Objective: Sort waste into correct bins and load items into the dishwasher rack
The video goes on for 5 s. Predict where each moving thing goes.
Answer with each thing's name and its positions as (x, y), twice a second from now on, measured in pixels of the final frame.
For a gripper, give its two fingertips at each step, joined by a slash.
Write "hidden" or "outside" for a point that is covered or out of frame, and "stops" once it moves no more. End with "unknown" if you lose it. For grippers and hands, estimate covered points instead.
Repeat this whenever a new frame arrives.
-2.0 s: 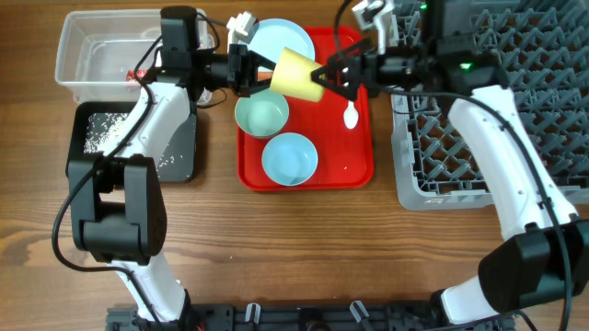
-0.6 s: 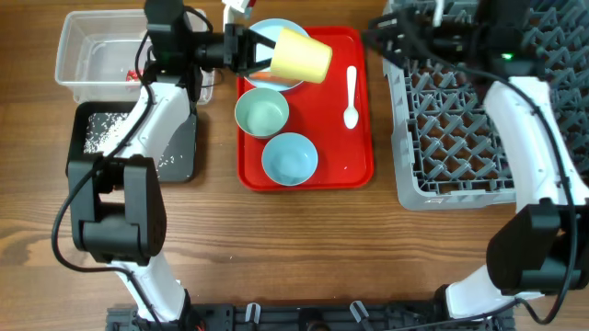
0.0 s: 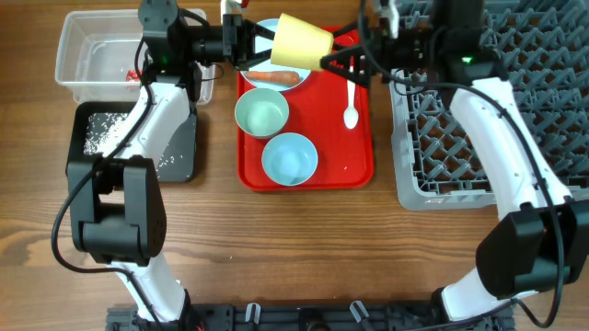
yellow cup: (301, 42) (304, 41) (311, 37) (366, 52) (425, 100) (453, 131) (450, 152) (444, 164) (441, 167) (438, 170) (437, 171)
robot's left gripper: (290, 46)/(290, 46) (295, 47)/(295, 47) (296, 49)/(296, 46) (297, 49)/(296, 46) (297, 51)/(296, 50) (259, 63)/(276, 45) (207, 71)/(250, 66) (200, 72)/(244, 68) (200, 73)/(244, 69) (199, 75)/(243, 72) (228, 69)/(274, 70)
robot's right gripper: (320, 64)/(321, 43) (301, 58)/(305, 40) (305, 55)/(310, 38) (372, 50)/(383, 52) (422, 100)/(452, 110) (441, 130)/(477, 143) (435, 147)/(470, 159) (425, 165)/(458, 176) (418, 161)/(460, 176) (421, 126)/(467, 143) (385, 61)/(424, 69)

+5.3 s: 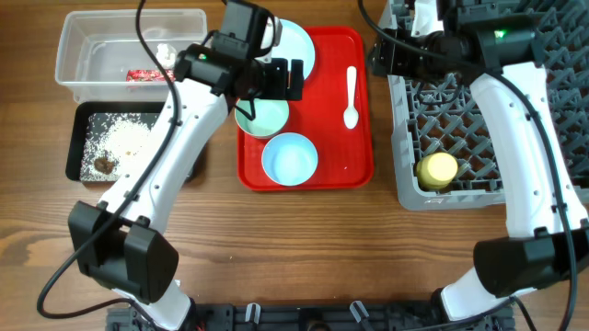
green bowl: (261, 113) (261, 113) (261, 113) (262, 113) (270, 112) (280, 109) (284, 109) (284, 109) (286, 109) (290, 109) (302, 111)
light blue plate: (276, 54) (276, 54) (276, 54) (276, 54) (276, 54) (276, 54) (276, 54) (279, 54) (284, 54) (289, 55) (291, 61)
robot's left gripper: (256, 80)/(301, 82) (270, 104)/(313, 103) (269, 103)/(305, 101) (272, 101)/(272, 101) (287, 111)/(288, 111) (308, 109)/(308, 109) (259, 69)/(299, 57) (251, 75)/(287, 57) (260, 80)/(292, 56) (265, 83)/(293, 62) (268, 88)/(289, 75)

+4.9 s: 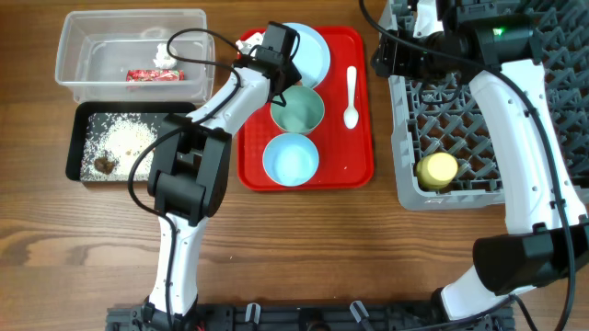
orange carrot: hidden (266, 90) (262, 90) (263, 90) (266, 90) (257, 81) (176, 93) (128, 125) (138, 143) (140, 146) (141, 147)
green bowl: (297, 110) (332, 116) stops
light blue plate: (292, 58) (286, 78) stops
robot's left gripper: (268, 86)/(289, 73) (251, 97)/(274, 89) (247, 85)/(274, 76) (256, 93)/(280, 86) (268, 88)/(272, 87) (266, 84)/(270, 83) (163, 72)/(167, 70) (129, 141)/(130, 138) (133, 147)/(137, 134) (132, 156)/(149, 117) (165, 103)/(200, 75)
robot's right gripper: (373, 61)/(407, 67) (373, 61)/(407, 66) (373, 61)/(407, 66) (373, 61)/(407, 66) (373, 62)/(407, 68) (373, 62)/(407, 67) (372, 59)/(407, 65) (372, 58)/(407, 64) (372, 58)/(407, 64) (372, 58)/(407, 64) (342, 85)/(373, 89)

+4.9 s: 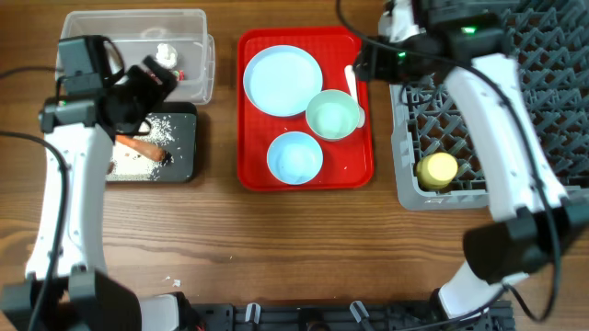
green bowl: (332, 116) (332, 116) (332, 116) (332, 111) (341, 83) hidden (451, 7) (444, 16) (431, 31) (421, 42) (418, 40)
robot's left gripper: (147, 109)/(178, 76) (178, 102)/(215, 78) stops
robot's right gripper: (352, 70)/(385, 74) (342, 101)/(371, 104) (343, 110)/(362, 112) (348, 111)/(355, 112) (364, 86)/(365, 86) (469, 8)/(469, 8) outside (460, 5)/(460, 4) (442, 30)/(457, 20) (408, 30)/(439, 8) (329, 66)/(368, 45)

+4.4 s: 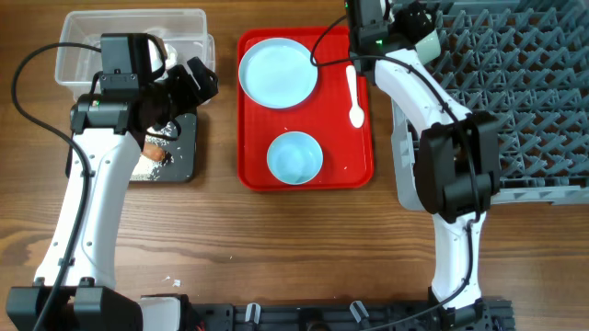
light blue bowl: (294, 158) (294, 158) (294, 158) (294, 158) (306, 153) (387, 77) hidden hidden (473, 75) (462, 77) (448, 83)
robot's right gripper: (407, 36)/(435, 13) (360, 48)/(405, 25) (313, 116)/(339, 114) (314, 153)/(339, 149) (330, 151)/(330, 151) (422, 78)/(423, 78) (491, 77)/(491, 77) (486, 81)/(486, 81) (490, 66)/(490, 66) (472, 67)/(472, 67) (438, 81)/(447, 72)

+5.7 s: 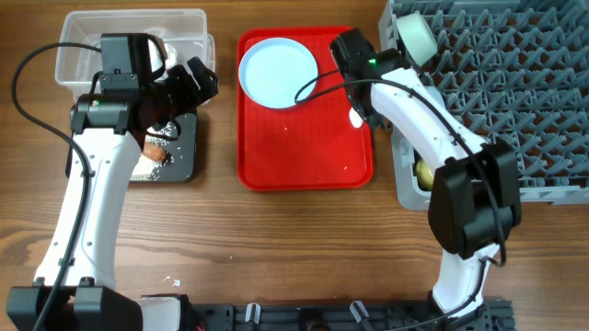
light blue plate: (278, 73) (278, 73) (278, 73) (278, 73) (297, 60) (329, 38) (362, 17) hidden hidden (455, 66) (447, 68)
robot's right gripper: (383, 108)/(418, 79) (285, 76)/(320, 58) (292, 79)/(324, 88) (303, 95)/(320, 102) (308, 98)/(312, 100) (313, 105)/(313, 105) (404, 21)/(405, 21) (576, 11)/(576, 11) (529, 29)/(529, 29) (498, 43)/(546, 24) (467, 25)/(531, 12)

